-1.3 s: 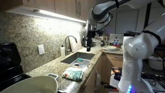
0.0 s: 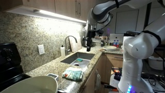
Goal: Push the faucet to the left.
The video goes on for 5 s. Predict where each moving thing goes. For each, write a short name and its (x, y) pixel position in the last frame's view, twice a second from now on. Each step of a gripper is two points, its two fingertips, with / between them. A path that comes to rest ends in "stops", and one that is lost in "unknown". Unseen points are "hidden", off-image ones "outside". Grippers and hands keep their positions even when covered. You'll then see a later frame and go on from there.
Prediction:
gripper: (89, 51)/(88, 52) (86, 47)/(84, 48) (87, 41)/(85, 41) (87, 34)/(84, 34) (87, 34)/(84, 33) (87, 30)/(84, 30) (90, 34)/(87, 33) (91, 35)/(88, 34) (91, 36)/(88, 35) (91, 38)/(88, 35) (88, 44)/(85, 41)

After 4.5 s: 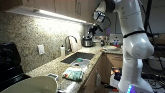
gripper: (91, 38)/(88, 35) (88, 43)/(86, 41) (82, 44)/(80, 42) (83, 44)/(80, 42) (82, 43)/(80, 42) (77, 42)/(75, 42) (75, 42)/(74, 42) (72, 42)/(71, 42) (69, 43)/(67, 43) (67, 43)/(66, 44) (73, 43)/(71, 44)

